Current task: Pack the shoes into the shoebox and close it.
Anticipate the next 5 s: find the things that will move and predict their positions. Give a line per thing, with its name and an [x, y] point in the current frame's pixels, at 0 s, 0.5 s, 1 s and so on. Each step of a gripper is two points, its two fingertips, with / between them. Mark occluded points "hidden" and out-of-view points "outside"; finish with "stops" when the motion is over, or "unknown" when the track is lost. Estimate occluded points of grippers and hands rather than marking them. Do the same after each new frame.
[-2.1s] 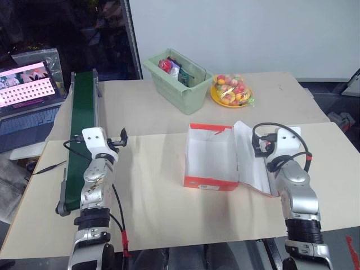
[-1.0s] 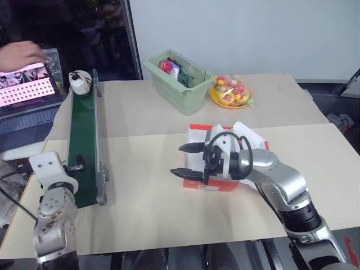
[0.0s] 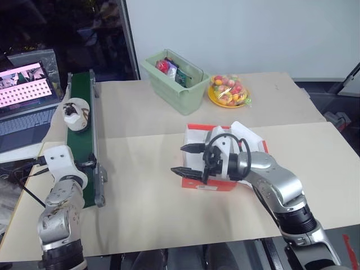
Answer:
white sneaker with brown markings: [76, 115] [74, 135] [74, 147] [98, 121] [173, 116] [178, 116] [178, 114] [199, 117] [221, 125] [218, 143] [216, 155]
left gripper: [57, 155]/[92, 153] [58, 156]/[92, 154] [61, 154]/[85, 152] [83, 129]/[110, 129] [157, 121]/[183, 127] [161, 121]/[188, 128] [160, 121]/[188, 128] [163, 132]/[185, 144] [170, 145]/[182, 164] stops
right gripper: [170, 169]/[180, 148] [170, 166]/[180, 146] [170, 165]/[181, 145] [173, 142]/[184, 131] [178, 117]/[188, 120] [176, 108]/[186, 119] [179, 110]/[187, 117] [199, 112]/[207, 118] [219, 120]/[226, 124] [212, 139]/[220, 141] [203, 144]/[210, 145]

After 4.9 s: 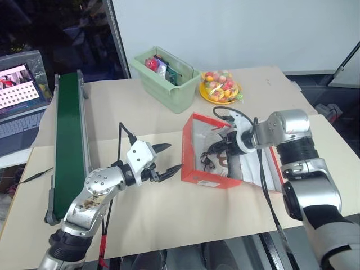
white sneaker with brown markings: hidden hidden hidden hidden [66, 79] [66, 93] [65, 110] [64, 127] [65, 142] [67, 148] [67, 148]
red shoebox with hinged lid: [224, 153] [219, 156] stops
left gripper: [172, 145]/[183, 164] [167, 139]/[181, 157] [62, 130]/[96, 128] [52, 141]/[85, 137] [51, 141]/[83, 138] [51, 141]/[84, 138] [50, 144]/[83, 142] [49, 150]/[80, 147] [51, 152]/[77, 149] [52, 153]/[75, 151] [52, 153]/[73, 151]
right gripper: [206, 151]/[214, 153] [187, 117]/[192, 114] [190, 142]/[208, 125] [179, 149]/[195, 130] [171, 161]/[184, 139] [169, 168]/[180, 145] [170, 168]/[180, 146] [170, 168]/[181, 145] [171, 165]/[182, 143] [172, 160]/[183, 139] [172, 158]/[184, 137]

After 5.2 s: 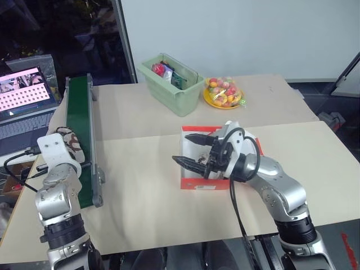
white sneaker with brown markings: [67, 148] [120, 128] [174, 108] [178, 109] [177, 109] [183, 105] [197, 104] [198, 133] [190, 150] [186, 155] [186, 156]
left gripper: [52, 153]/[73, 151] [105, 134]/[122, 132] [158, 117]/[172, 115] [161, 118]/[175, 116] [160, 118]/[174, 116] [157, 118]/[171, 120] [153, 126]/[165, 135] [159, 142]/[167, 156] [166, 146]/[173, 162] [167, 148]/[173, 165] [168, 148]/[174, 166]
right gripper: [172, 157]/[184, 136] [177, 134]/[187, 126] [181, 111]/[188, 117] [178, 105]/[185, 114] [178, 106]/[185, 114] [184, 104]/[190, 111] [199, 102]/[206, 109] [200, 125]/[206, 129] [191, 140]/[198, 143] [188, 147]/[194, 146] [189, 140]/[194, 135]

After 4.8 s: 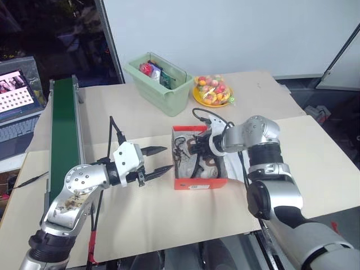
white sneaker with brown markings: [208, 160] [208, 158] [207, 158] [206, 158] [207, 157] [205, 156] [204, 155] [206, 153] [206, 152] hidden hidden
red shoebox with hinged lid: [213, 157] [213, 156] [212, 155] [212, 156] [212, 154] [211, 153] [210, 152] [216, 147] [202, 146] [200, 149] [197, 152]
left gripper: [168, 148]/[174, 165] [168, 149]/[174, 166] [170, 150]/[176, 167] [174, 147]/[179, 166] [174, 147]/[179, 165] [174, 146]/[178, 164] [173, 145]/[178, 163] [175, 141]/[181, 159] [174, 139]/[179, 157] [172, 135]/[178, 152] [169, 130]/[177, 147]
right gripper: [188, 148]/[194, 142] [189, 128]/[194, 124] [223, 162]/[228, 161] [238, 182]/[244, 178] [249, 181]/[255, 177] [248, 176]/[254, 172] [241, 169]/[247, 165] [245, 152]/[251, 149] [225, 140]/[231, 137] [213, 147]/[218, 144] [201, 155]/[206, 152]

